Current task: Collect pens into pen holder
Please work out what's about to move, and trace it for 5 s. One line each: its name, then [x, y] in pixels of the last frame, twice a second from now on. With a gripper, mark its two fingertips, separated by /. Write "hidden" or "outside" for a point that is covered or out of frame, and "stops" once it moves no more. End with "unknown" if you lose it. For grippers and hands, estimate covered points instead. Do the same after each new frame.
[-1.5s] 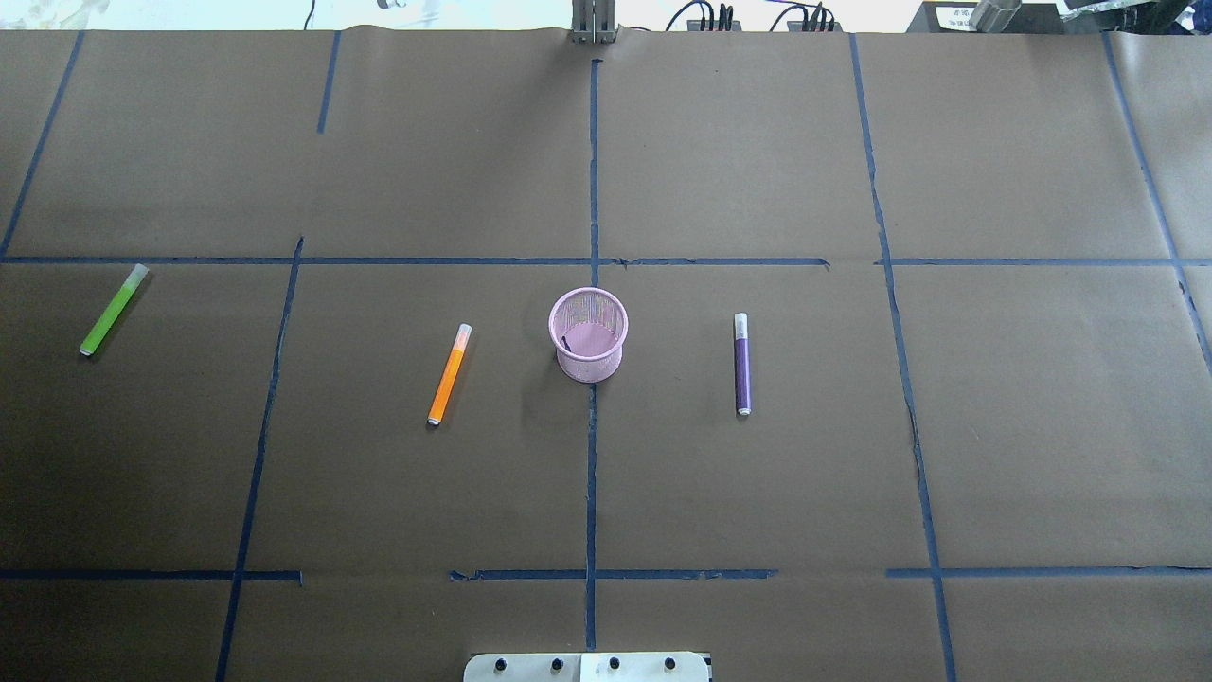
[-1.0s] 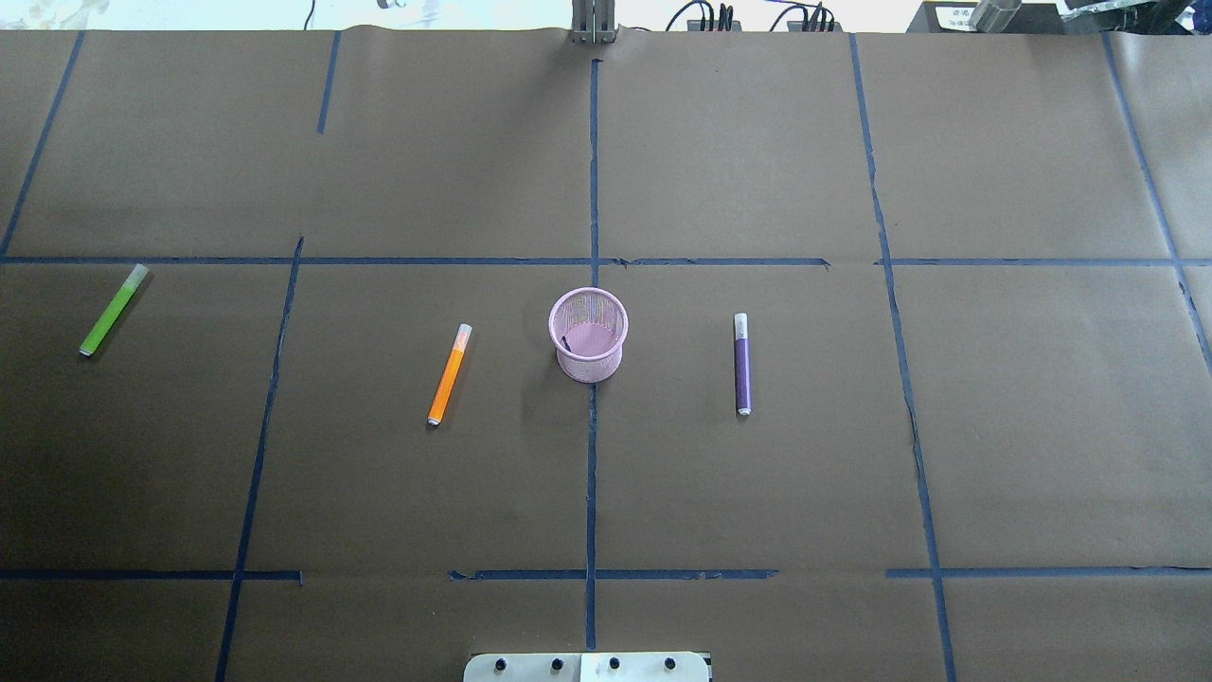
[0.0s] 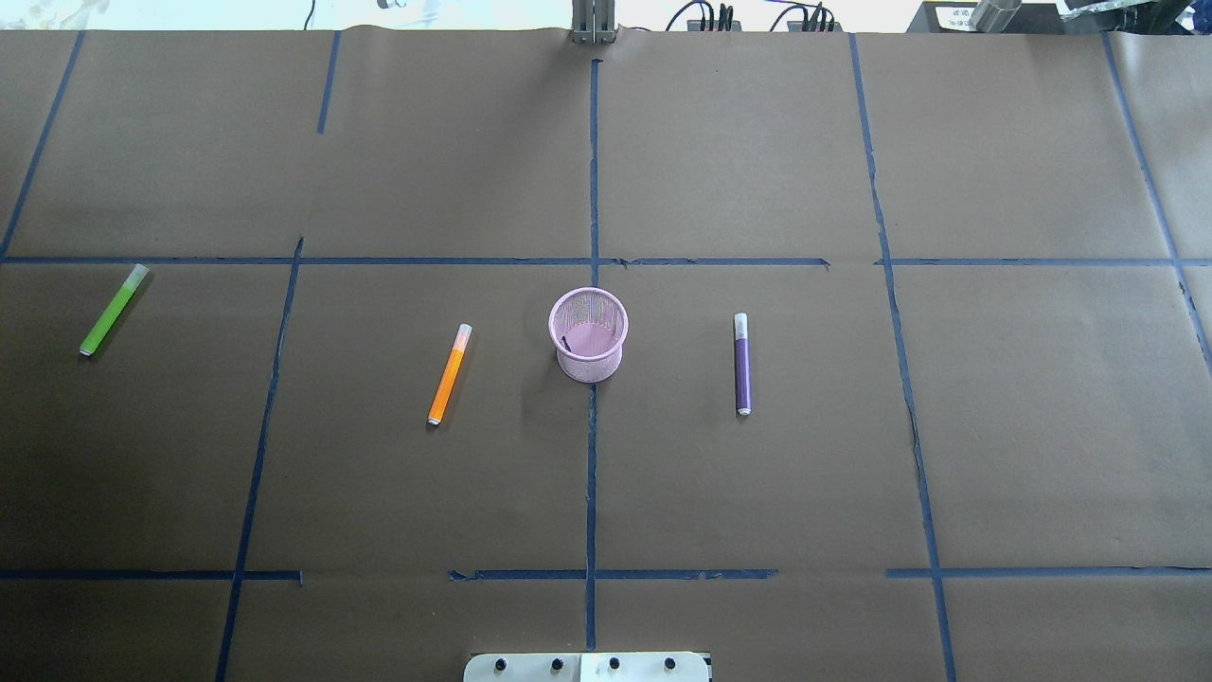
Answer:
robot's left gripper: outside outside outside [58, 195]/[124, 211] [88, 229]/[149, 249] [83, 240]/[142, 260] [85, 238]/[144, 259] [84, 241]/[142, 262] [84, 249]/[139, 269] [86, 249]/[140, 271] [96, 262]/[148, 286]

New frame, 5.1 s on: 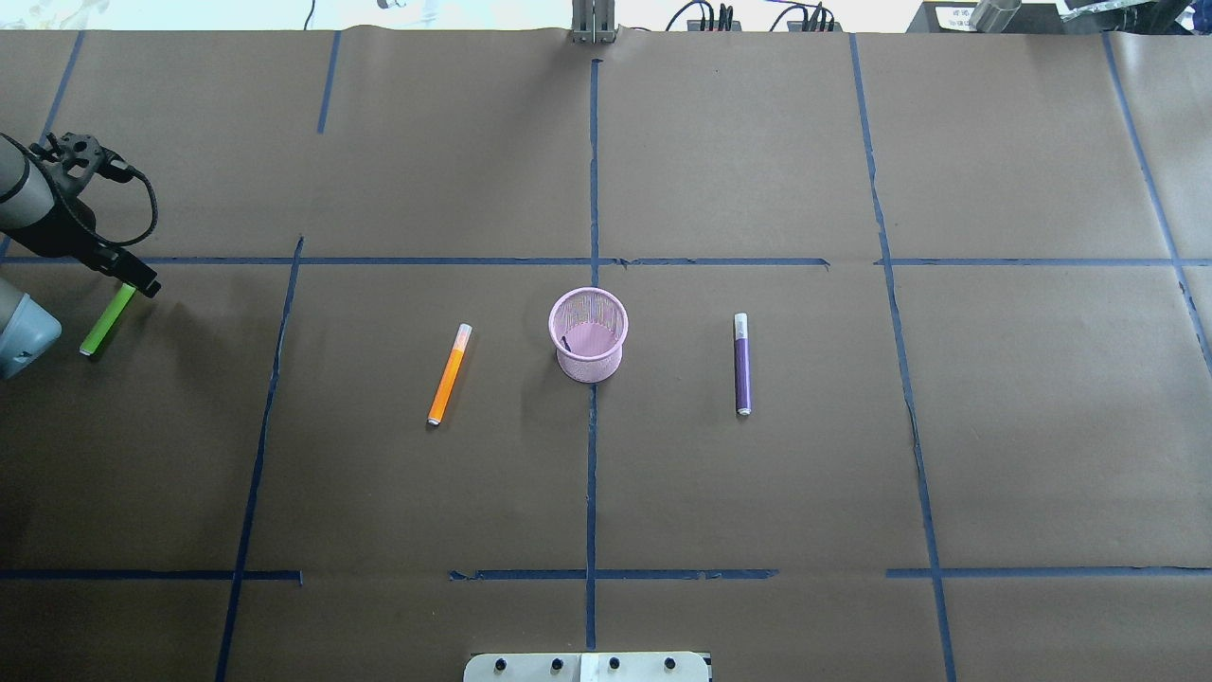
robot's left gripper: [99, 266]/[151, 291] [95, 280]/[145, 307] [98, 281]/[147, 308] [100, 278]/[150, 305] [99, 283]/[145, 308] [111, 290]/[140, 306] [115, 294]/[136, 306] stops

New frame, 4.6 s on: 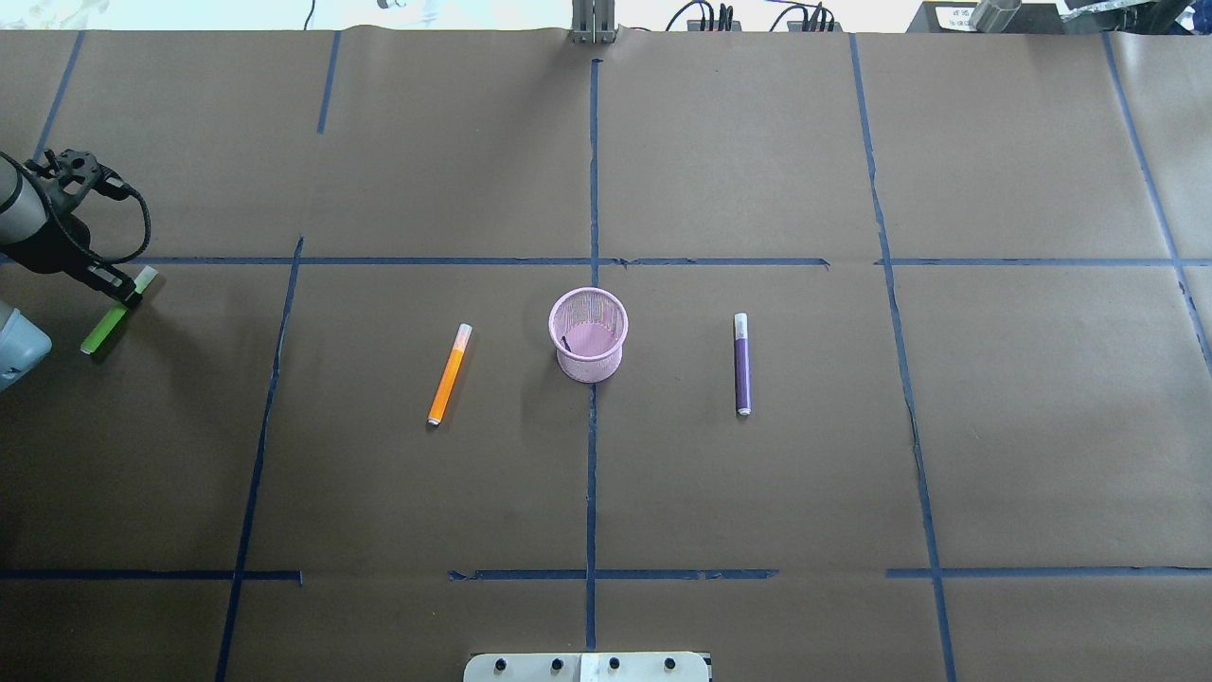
green marker pen: [119, 311] [129, 295] [139, 279] [149, 262] [200, 221] [291, 222] [432, 255] [506, 266] [549, 266] [577, 274] [609, 294]
robot's left gripper: [125, 297]/[134, 302] [122, 293]/[131, 297] [126, 282]/[135, 286] [155, 249]/[167, 253] [214, 202]/[227, 206] [354, 224]/[367, 227] [471, 248]/[484, 250] [531, 260]/[543, 262] [557, 250]/[567, 253] [582, 259]/[591, 263] [619, 285]/[628, 290]

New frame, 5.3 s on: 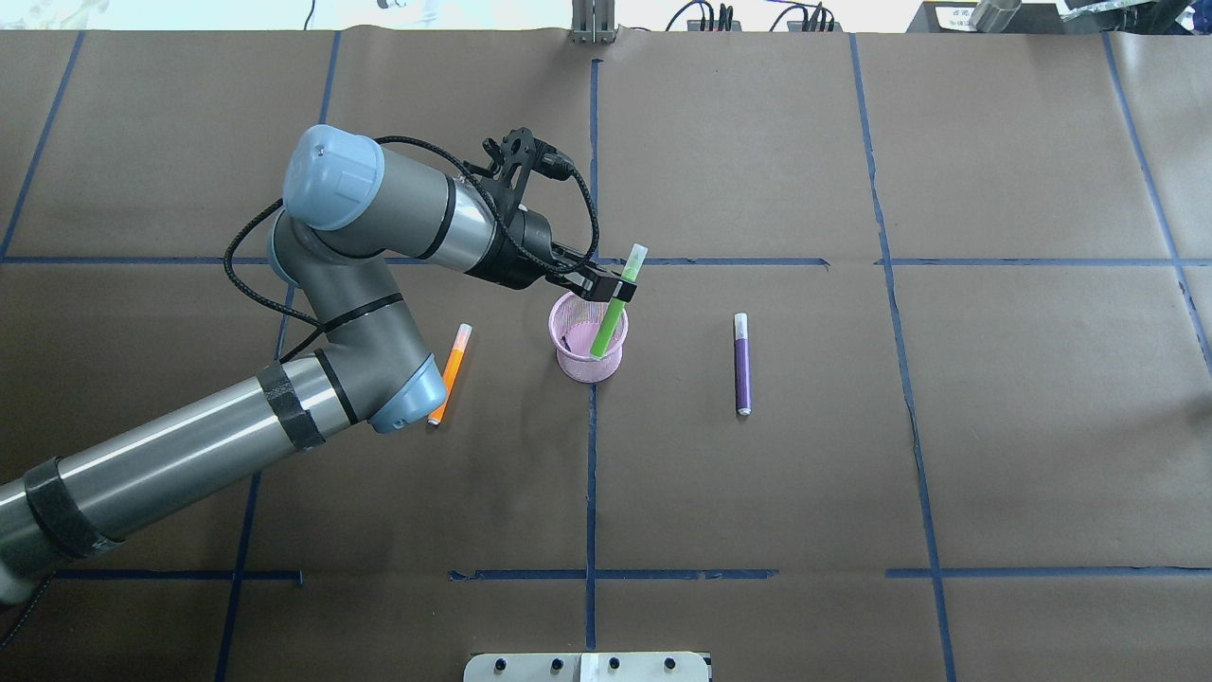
green marker pen: [617, 301] [612, 283] [606, 264] [600, 284] [593, 305] [587, 333] stops
robot's left gripper: [624, 280]/[633, 285] [621, 248]/[630, 254] [603, 256]/[611, 261] [602, 271]/[610, 277] [595, 292]/[603, 298] [590, 282]/[616, 302] [588, 247]/[633, 269] [542, 171]/[597, 181] [418, 93]/[475, 85] [338, 52]/[398, 33] [263, 40]/[321, 18]

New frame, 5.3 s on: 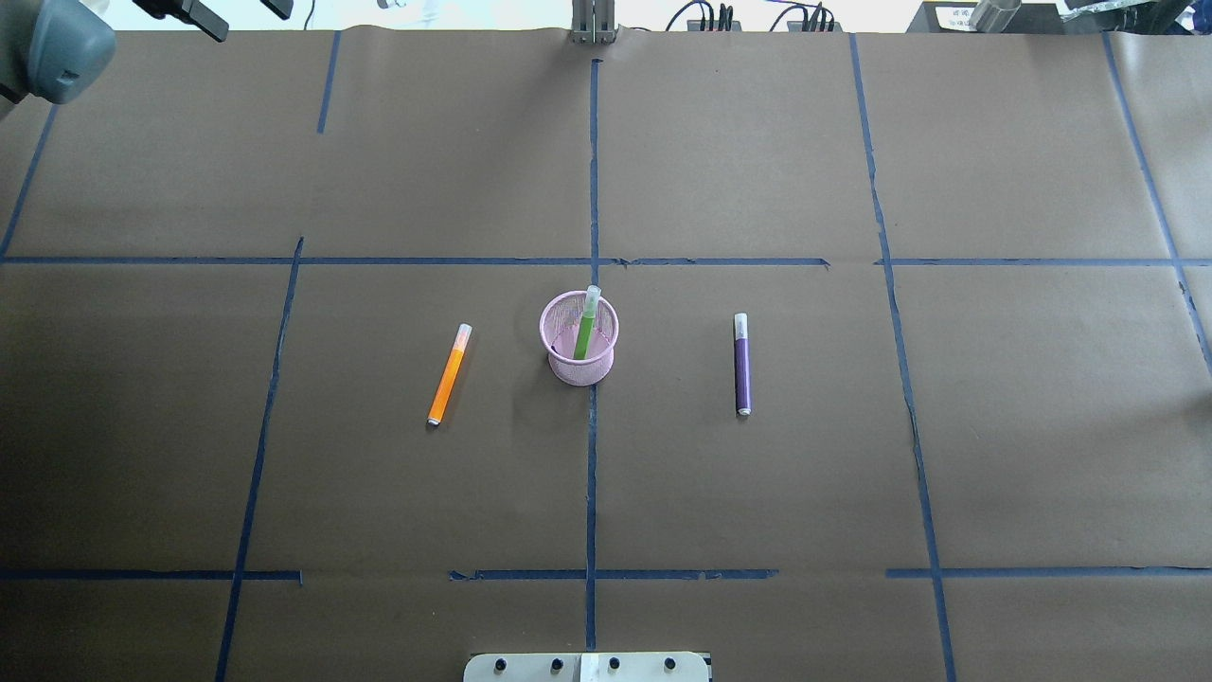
yellow marker pen: hidden hidden hidden hidden [1208, 224] [1160, 190] [1069, 167] [892, 187] [741, 231] [671, 228] [592, 199]
robot's left gripper: [232, 36]/[291, 16] [230, 40]/[290, 20] [234, 35]/[295, 15] [239, 30]/[302, 9] [301, 58]/[372, 47] [382, 147]/[452, 156] [373, 227]/[436, 246] [383, 275]/[444, 300] [381, 297]/[442, 323] [355, 298]/[414, 325] [339, 291]/[398, 319]
robot's right gripper: outside outside outside outside outside [1152, 206]/[1167, 204] [1014, 178]/[1031, 178] [871, 195]/[887, 196] [725, 245]/[741, 248] [645, 232]/[662, 236] [575, 202]/[592, 206]

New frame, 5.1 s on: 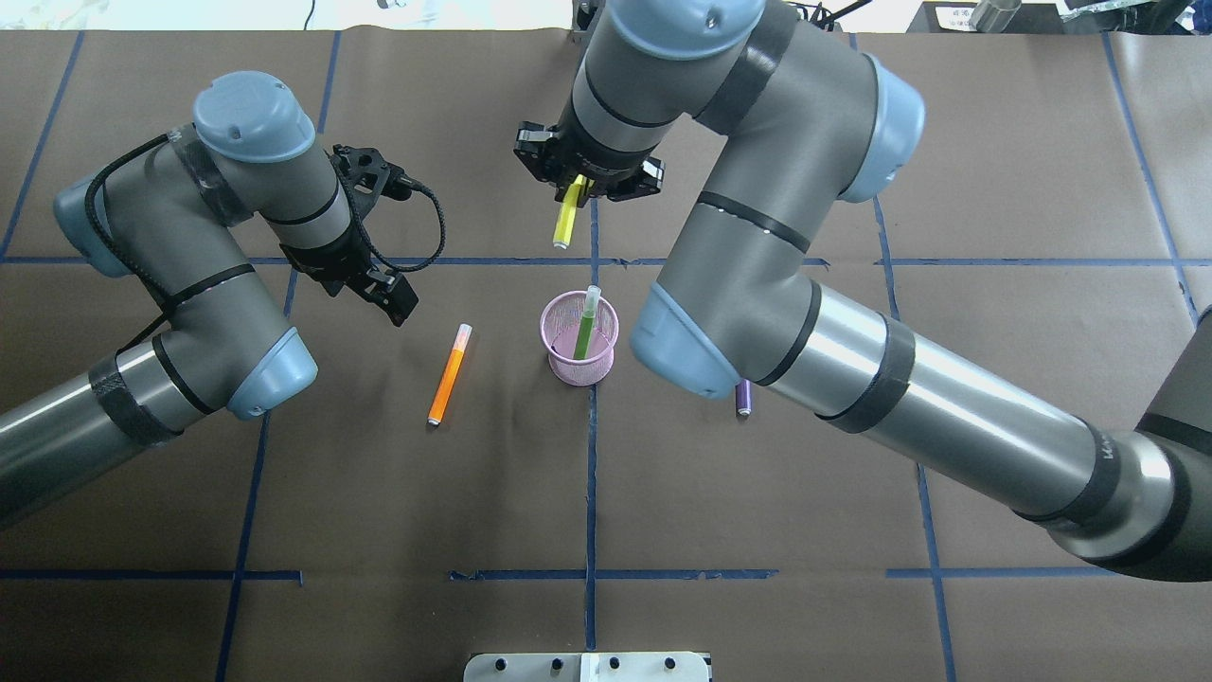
yellow marker pen: [574, 191] [553, 199] hidden [583, 294] hidden [573, 273] [575, 272] [570, 289] [568, 301] [574, 319] [579, 333]
robot's right gripper: [562, 197]/[578, 202] [544, 201]/[560, 204] [569, 250]/[585, 251] [572, 315]/[587, 314] [563, 308]/[579, 306] [574, 273]/[590, 271] [563, 261]/[578, 259] [559, 280]/[573, 278] [558, 298]/[574, 296] [535, 286]/[604, 278] [577, 227]/[658, 222]

